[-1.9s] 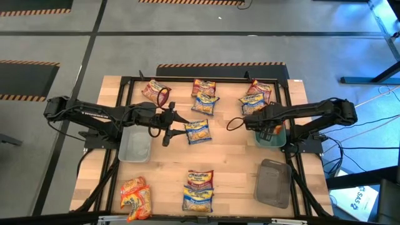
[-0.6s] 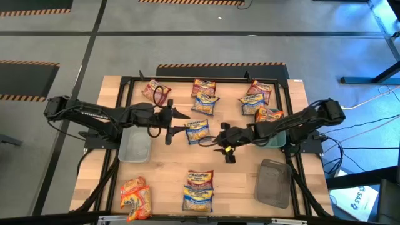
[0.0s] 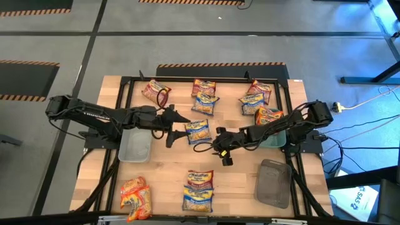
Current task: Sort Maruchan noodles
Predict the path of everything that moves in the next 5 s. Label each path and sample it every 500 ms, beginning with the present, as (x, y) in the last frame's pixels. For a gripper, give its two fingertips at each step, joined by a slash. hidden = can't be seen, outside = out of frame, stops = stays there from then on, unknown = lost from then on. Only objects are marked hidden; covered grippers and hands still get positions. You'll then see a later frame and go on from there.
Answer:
orange Maruchan noodle packet: (139, 203) (139, 203) (139, 203) (139, 203) (139, 203) (140, 202) (144, 198) (153, 187) (167, 169) (181, 157) (189, 152)
robot's left gripper: (191, 122)/(191, 134) (176, 146)/(177, 156) (140, 187)/(149, 191) (128, 212)/(139, 215) (128, 201)/(139, 206) (135, 199)/(141, 202) (144, 196)/(144, 197) (150, 187)/(150, 187) (165, 168)/(165, 168) (174, 157)/(174, 157) (181, 153)/(181, 153)
robot's right gripper: (212, 154)/(211, 147) (209, 156)/(207, 149) (208, 156)/(206, 149) (205, 157)/(203, 151) (205, 157)/(203, 151) (205, 158)/(203, 151) (205, 158)/(203, 151) (207, 157)/(204, 150) (209, 158)/(206, 151) (203, 161)/(200, 151) (197, 156)/(196, 140)

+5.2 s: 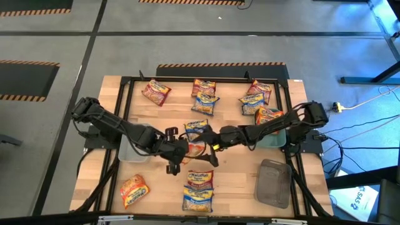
orange Maruchan noodle packet: (193, 151) (194, 148) (195, 146) (199, 142) (210, 134) (219, 126) (214, 128) (210, 130) (208, 134) (206, 137) (205, 137)
robot's left gripper: (183, 151)/(183, 151) (186, 150)/(186, 150) (188, 149)/(188, 149) (183, 140)/(184, 142) (193, 126)/(193, 129) (195, 112)/(196, 117) (203, 125)/(202, 136) (203, 128)/(202, 140) (206, 136)/(205, 148) (210, 137)/(207, 149) (209, 136)/(208, 141)
robot's right gripper: (194, 158)/(192, 143) (190, 158)/(189, 147) (190, 153)/(190, 149) (207, 146)/(207, 142) (221, 135)/(222, 131) (221, 130)/(222, 127) (216, 132)/(216, 129) (209, 136)/(209, 133) (210, 141)/(211, 137) (205, 142)/(205, 138) (204, 143)/(204, 137)

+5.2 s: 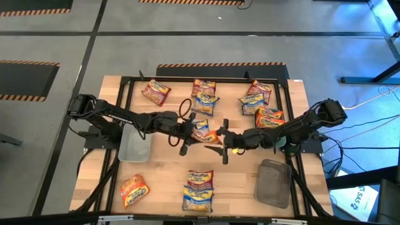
orange Maruchan noodle packet: (204, 137) (201, 139) (200, 137) (200, 136) (206, 134) (223, 130) (244, 126) (263, 128) (269, 130) stops
robot's left gripper: (207, 137)/(207, 141) (202, 140)/(201, 144) (203, 138)/(202, 142) (202, 139)/(202, 142) (202, 139)/(201, 146) (194, 139)/(192, 146) (192, 144)/(190, 152) stops
robot's right gripper: (204, 147)/(205, 137) (210, 147)/(212, 132) (197, 144)/(199, 130) (200, 142)/(201, 134) (202, 141)/(202, 139) (217, 138)/(217, 137) (249, 127)/(250, 126) (268, 129)/(268, 128) (266, 132)/(267, 131) (267, 133)/(268, 132) (264, 135)/(267, 129)

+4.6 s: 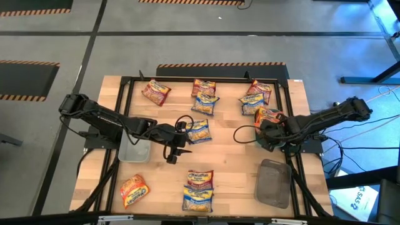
robot's left gripper: (194, 144)/(192, 152) (194, 145)/(192, 153) (194, 145)/(192, 153) (194, 145)/(192, 153) (195, 145)/(193, 153) (195, 145)/(193, 153) (183, 150)/(181, 158) (190, 146)/(188, 155) (173, 164)/(174, 174) (153, 192)/(156, 200) (130, 195)/(134, 204)
robot's right gripper: (267, 133)/(268, 131) (264, 136)/(267, 129) (264, 136)/(267, 130) (271, 144)/(271, 144) (273, 134)/(273, 134) (263, 134)/(264, 134) (219, 139)/(219, 137) (202, 146)/(201, 131) (201, 150)/(198, 134) (205, 152)/(202, 137) (210, 164)/(204, 149)

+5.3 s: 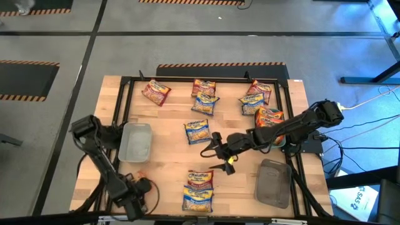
orange Maruchan noodle packet: (135, 186) hidden (153, 174) (156, 168) (159, 162) (161, 157) stops
robot's left gripper: (138, 189)/(142, 198) (164, 174)/(167, 183) (152, 186)/(153, 196) (154, 184)/(156, 193) (165, 169)/(169, 177) (162, 168)/(165, 178) (152, 169)/(154, 178) (156, 173)/(159, 182) (159, 171)/(161, 179) (167, 172)/(169, 181) (164, 160)/(167, 169)
robot's right gripper: (209, 168)/(203, 152) (208, 170)/(203, 154) (209, 175)/(202, 160) (208, 176)/(201, 161) (207, 176)/(201, 161) (207, 176)/(201, 161) (207, 176)/(201, 161) (200, 178)/(195, 163) (192, 183)/(187, 168) (186, 170)/(183, 155) (186, 165)/(186, 150)

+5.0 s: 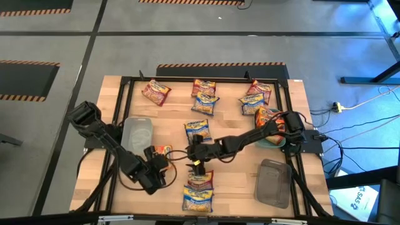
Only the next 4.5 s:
orange Maruchan noodle packet: (162, 157) (168, 158) (173, 159) (177, 159) (178, 159) (178, 159) (178, 160) (178, 161) (180, 160) (184, 156)
robot's left gripper: (164, 160)/(167, 169) (165, 161)/(167, 169) (177, 162)/(179, 172) (173, 158)/(175, 168) (171, 157)/(173, 166) (170, 157)/(172, 166) (173, 157)/(175, 166) (175, 158)/(177, 167) (175, 161)/(177, 171) (175, 164)/(177, 174)
robot's right gripper: (186, 165)/(186, 150) (192, 165)/(192, 150) (197, 164)/(196, 149) (198, 167)/(197, 152) (189, 160)/(192, 147) (182, 162)/(187, 153) (179, 165)/(184, 156) (181, 164)/(183, 159) (183, 163)/(183, 160) (189, 156)/(189, 153)

